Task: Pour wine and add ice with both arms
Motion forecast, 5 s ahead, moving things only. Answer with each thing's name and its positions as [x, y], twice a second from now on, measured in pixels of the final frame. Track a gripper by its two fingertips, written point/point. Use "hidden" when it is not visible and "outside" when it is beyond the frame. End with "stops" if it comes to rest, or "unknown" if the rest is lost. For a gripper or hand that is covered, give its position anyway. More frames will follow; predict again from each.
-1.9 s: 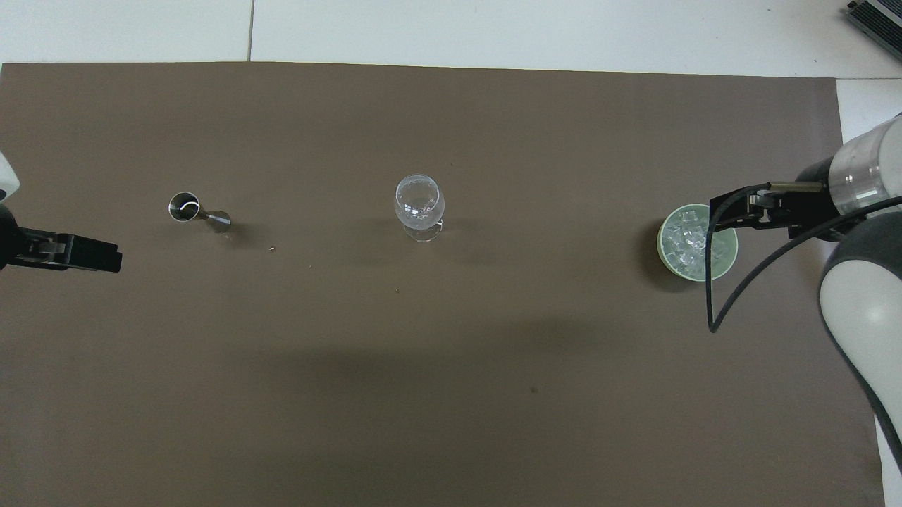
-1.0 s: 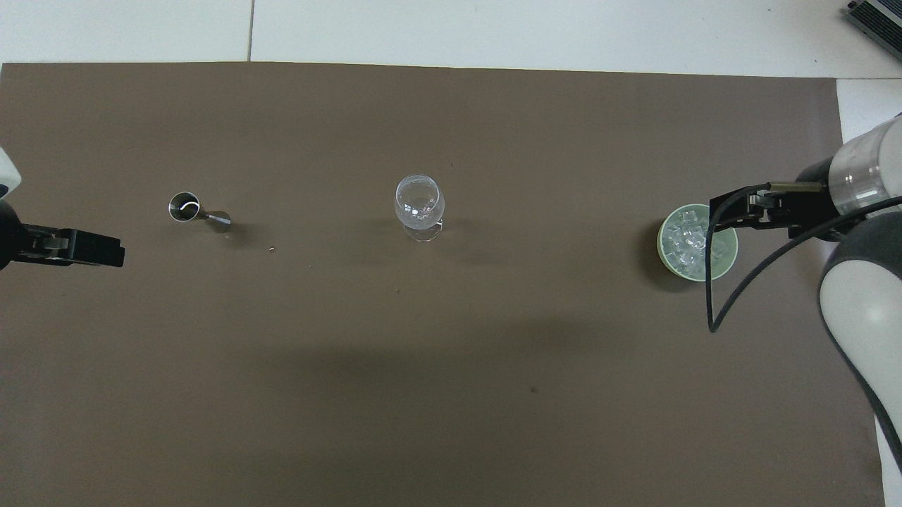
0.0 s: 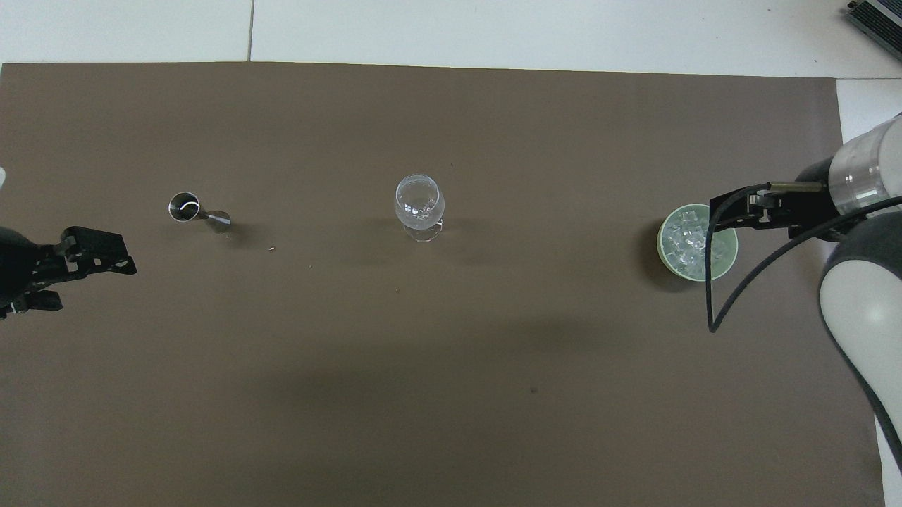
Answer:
robot's left gripper: [128, 266]/[58, 299] [122, 269]/[55, 305] [113, 263]/[52, 309] [102, 258]/[60, 319] [91, 252]/[77, 321] [74, 237]/[81, 307] [67, 225]/[88, 293] [87, 217]/[116, 278] [86, 210]/[121, 262] [123, 221]/[155, 265] [136, 226]/[165, 268]

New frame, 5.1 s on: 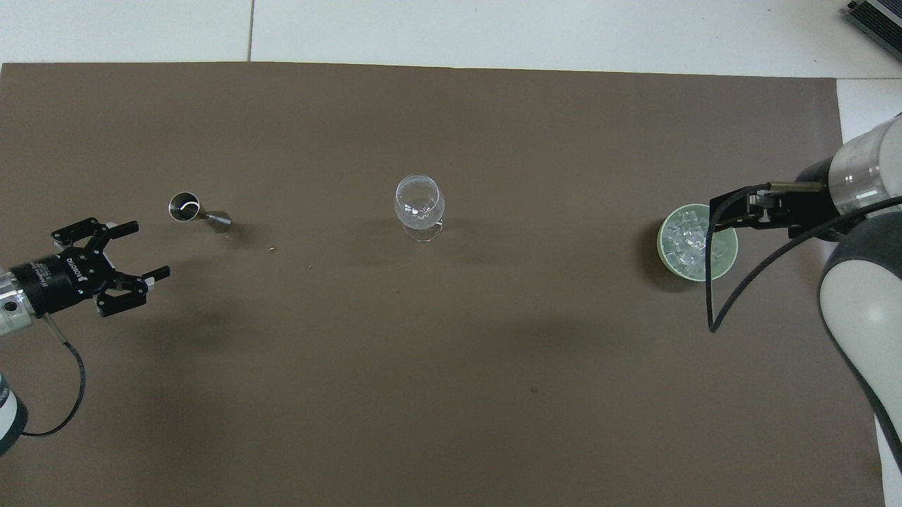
steel jigger: [199, 213] [199, 213] [199, 213] [199, 213] [199, 213] [199, 213] [199, 213] [199, 213] [201, 214] [197, 210] [201, 188]
robot's left gripper: [137, 225]/[166, 267] [150, 218]/[183, 257] [173, 214]/[209, 248] [183, 210]/[221, 239] [181, 207]/[220, 235] [183, 202]/[221, 228] [189, 200]/[219, 219] [204, 201]/[221, 212] [208, 204]/[217, 210] [204, 199]/[213, 205] [206, 179]/[217, 185]

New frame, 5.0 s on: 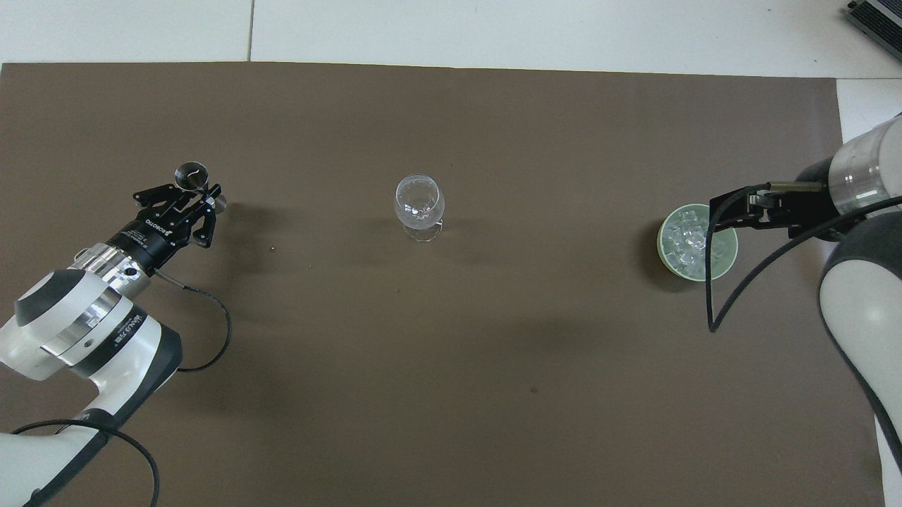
steel jigger: [202, 187] [229, 173] [278, 165] [319, 167] [343, 180] [359, 190] [366, 195] [373, 199] [377, 201] stops
robot's left gripper: [206, 179]/[217, 185] [233, 165]/[244, 172] [281, 155]/[293, 162] [321, 158]/[333, 166] [343, 173]/[355, 181] [359, 184]/[371, 193] [367, 180]/[379, 189] [373, 182]/[383, 192] [375, 182]/[384, 192] stops

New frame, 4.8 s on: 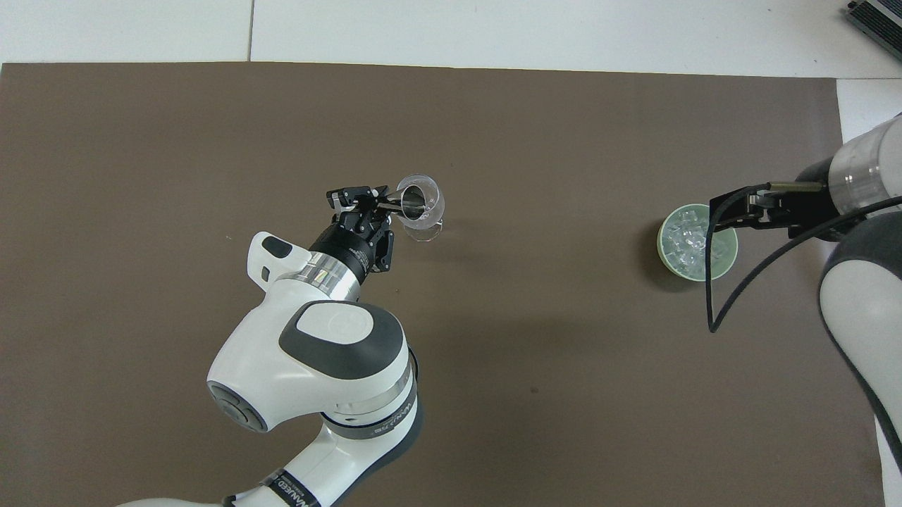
steel jigger: [383, 206] [385, 199] [379, 193] [376, 191] [376, 191] [376, 189] [377, 185] [377, 179] stops
robot's left gripper: [382, 186]/[388, 198] [382, 182]/[387, 193] [375, 176]/[379, 188] [373, 174]/[376, 186] [373, 173]/[376, 185] [375, 172]/[376, 184] [377, 167]/[377, 178] [378, 160]/[377, 171] stops

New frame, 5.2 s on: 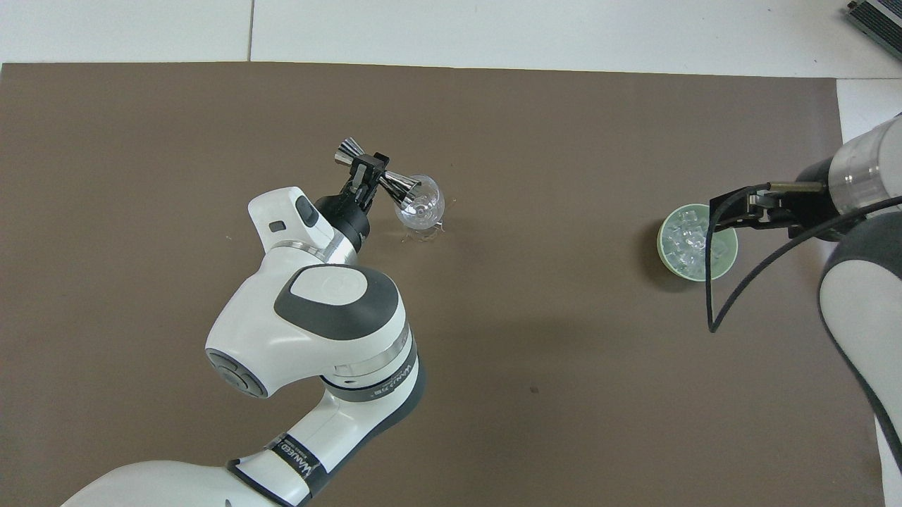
steel jigger: [378, 172] [378, 168] [372, 168] [353, 164] [336, 160] [315, 157] [289, 154] [258, 151] [252, 172] [249, 193] [254, 216]
robot's left gripper: [381, 154]/[378, 165] [381, 151]/[377, 161] [374, 150]/[372, 161] [338, 138]/[342, 151] [324, 141]/[332, 153] [314, 143]/[326, 154] [279, 135]/[292, 144] [260, 132]/[274, 141] [251, 157]/[264, 166] [258, 177]/[269, 187] [261, 203]/[271, 212]
robot's right gripper: [789, 230]/[715, 224] [789, 230]/[715, 224] [800, 234]/[726, 227] [812, 237]/[738, 227] [814, 220]/[743, 208] [784, 216]/[720, 205] [753, 213]/[695, 203] [733, 219]/[681, 209] [718, 229]/[669, 219] [715, 243]/[670, 235] [724, 245]/[682, 238]

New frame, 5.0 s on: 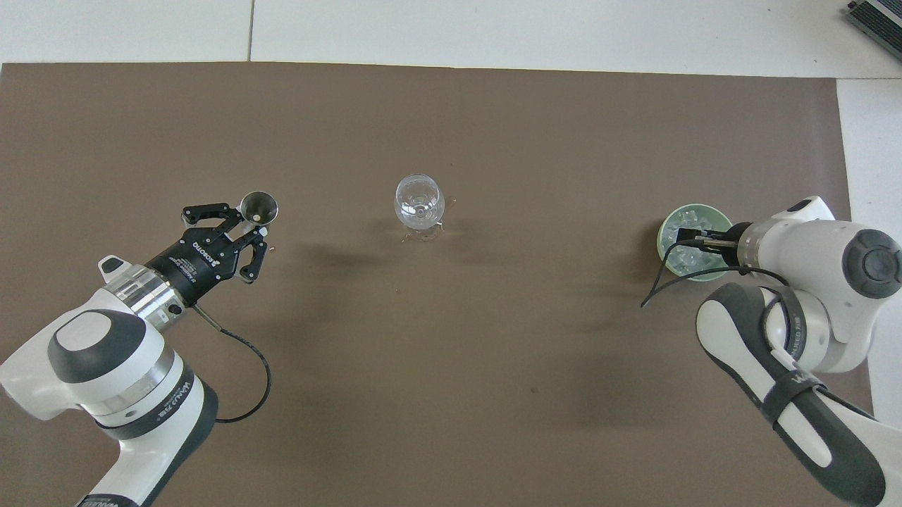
steel jigger: [254, 217] [236, 245] [215, 250] [190, 244] [198, 226] [199, 224] [196, 224] [193, 233] stops
clear ice cube: [695, 242] [691, 241] [684, 233] [662, 200] [562, 177] [451, 196] [423, 206] [410, 205] [416, 210] stops
robot's left gripper: [261, 203]/[271, 213] [247, 227]/[253, 239] [226, 242]/[233, 254] [201, 237]/[208, 246] [211, 219]/[218, 227] [211, 214]/[217, 222] [206, 215]/[213, 223] [205, 214]/[219, 232] [190, 209]/[218, 247] [168, 208]/[189, 254] [132, 202]/[148, 254]
robot's right gripper: [724, 245]/[682, 238] [707, 243]/[690, 240] [704, 235]/[687, 232] [682, 194]/[663, 193] [588, 172]/[568, 169] [477, 191]/[456, 187] [451, 203]/[430, 200] [435, 199]/[414, 196] [430, 193]/[410, 190] [430, 196]/[409, 192] [421, 200]/[400, 196]

